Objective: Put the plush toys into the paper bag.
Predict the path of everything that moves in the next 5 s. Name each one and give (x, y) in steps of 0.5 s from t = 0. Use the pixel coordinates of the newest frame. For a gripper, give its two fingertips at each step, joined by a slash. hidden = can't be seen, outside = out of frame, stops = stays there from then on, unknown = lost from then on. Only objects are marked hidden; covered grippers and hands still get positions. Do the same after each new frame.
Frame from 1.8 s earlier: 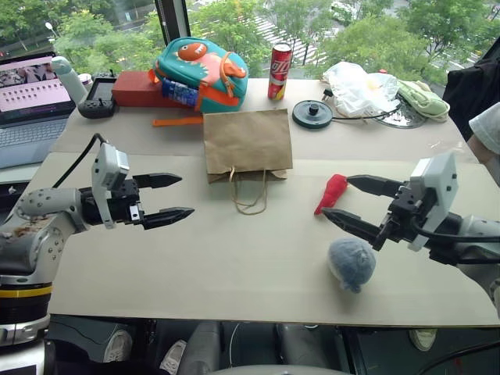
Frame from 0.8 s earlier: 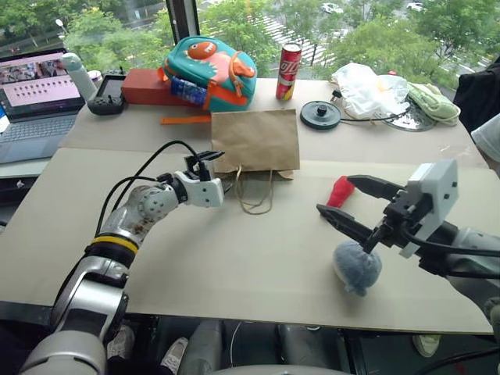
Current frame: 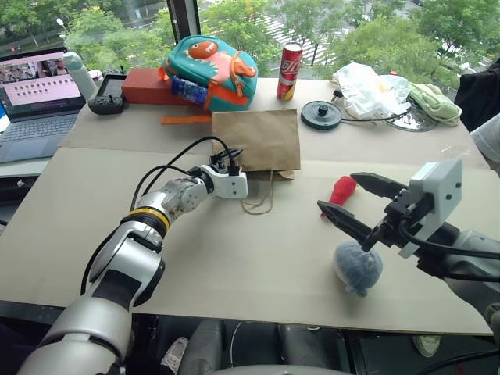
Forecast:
brown paper bag: (253, 146) (255, 145) (252, 150) (249, 153) (255, 154) (267, 159) (272, 158) stops
blue-grey plush whale: (354, 265) (354, 265) (354, 265) (354, 265) (354, 265) (354, 265) (354, 265) (354, 265) (354, 265) (353, 266) (334, 242)
left gripper: (243, 150)/(242, 168) (246, 157)/(244, 166) (239, 158)/(238, 162) (236, 154)/(235, 157) (245, 151)/(245, 155) (257, 150)/(256, 154) (261, 147)/(260, 151) (259, 142)/(259, 146) (258, 147)/(258, 151) (260, 150)/(260, 153) (264, 150)/(264, 153)
right gripper: (350, 174)/(317, 202) (351, 173)/(317, 200) (340, 183)/(308, 205) (309, 197)/(290, 206) (281, 197)/(278, 199) (270, 194)/(267, 196) (271, 192)/(267, 194) (279, 191)/(276, 193) (343, 211)/(323, 217) (352, 244)/(329, 255) (335, 225)/(313, 238)

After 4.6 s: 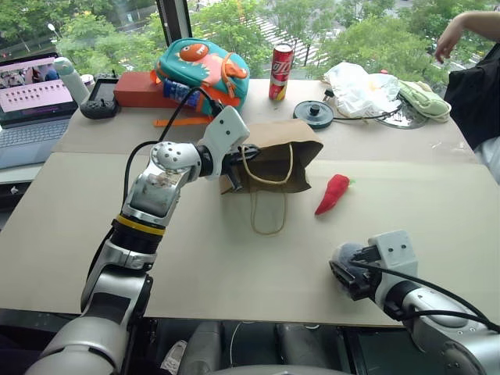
brown paper bag: (267, 155) (271, 157) (276, 158) (280, 160) (283, 164) (284, 167) (282, 165) stops
blue-grey plush whale: (352, 266) (329, 236) (305, 206) (296, 190) (293, 183) (284, 179) (275, 172) (272, 169) stops
left gripper: (261, 150)/(260, 153) (265, 150)/(264, 153) (269, 151)/(269, 154) (274, 151)/(273, 154) (278, 158)/(277, 161) (280, 162)/(280, 165) (277, 159)/(277, 163) (277, 163)/(276, 166) stops
right gripper: (352, 249)/(329, 262) (331, 219)/(309, 232) (311, 189)/(290, 202) (300, 174)/(282, 185) (296, 168)/(281, 178) (291, 163)/(273, 173) (303, 168)/(281, 176) (346, 191)/(317, 191) (351, 189)/(329, 195) (344, 192)/(328, 198) (334, 195)/(322, 200)

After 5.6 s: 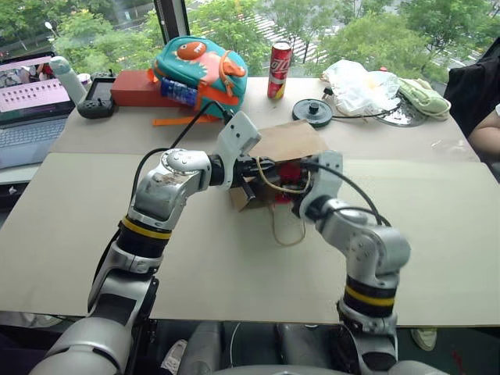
brown paper bag: (278, 164) (271, 163) (268, 162) (270, 162) (269, 162) (274, 159) (285, 162) (295, 184) (297, 193) stops
blue-grey plush whale: (269, 169) (265, 168) (262, 168) (265, 168) (264, 168) (269, 165) (284, 166) (288, 187) hidden (293, 197) (297, 198)
red plush chili pepper: (288, 179) (285, 175) (284, 172) (286, 173) (285, 173) (291, 165) (305, 153) (298, 165) hidden (305, 180) (309, 181)
left gripper: (276, 163)/(275, 166) (277, 164)/(276, 167) (278, 165)/(277, 168) (280, 165)/(279, 168) (279, 165)/(278, 168) (278, 157)/(277, 160) (286, 141)/(286, 145) (280, 159)/(280, 162) (280, 147)/(280, 150) (247, 169)/(257, 176) (251, 185)/(261, 204)
right gripper: (292, 180)/(281, 187) (293, 170)/(277, 177) (310, 171)/(290, 177) (282, 202)/(262, 220) (280, 202)/(276, 205) (293, 193)/(290, 196) (316, 170)/(312, 172) (307, 162)/(304, 166) (325, 152)/(292, 176) (337, 134)/(306, 171) (316, 200)/(311, 214)

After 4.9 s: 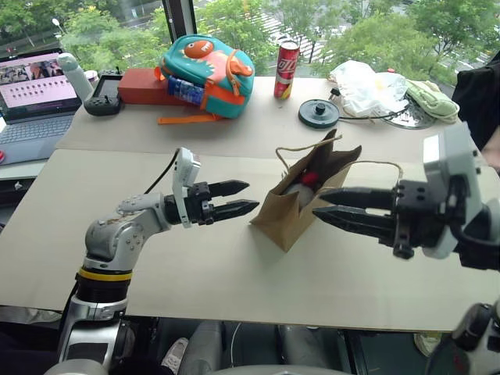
brown paper bag: (301, 195) (298, 194) (295, 190) (295, 190) (297, 191) (297, 189) (297, 182) (266, 171) (241, 223) (251, 248) (249, 245)
red plush chili pepper: (310, 181) (306, 180) hidden hidden hidden hidden hidden hidden hidden hidden (264, 235)
left gripper: (250, 184)/(260, 203) (254, 187)/(263, 208) (264, 195)/(274, 219) (269, 195)/(280, 211) (273, 195)/(277, 201) (273, 192)/(276, 194) (273, 186)/(276, 188) (238, 175)/(240, 177) (211, 213)/(213, 216) (222, 232)/(224, 236) (209, 207)/(211, 241)
right gripper: (318, 195)/(312, 211) (310, 221)/(306, 224) (287, 192)/(284, 195) (282, 188)/(278, 191) (280, 187)/(277, 190) (287, 189)/(284, 193) (303, 186)/(301, 189) (320, 186)/(319, 188) (338, 195)/(337, 198) stops

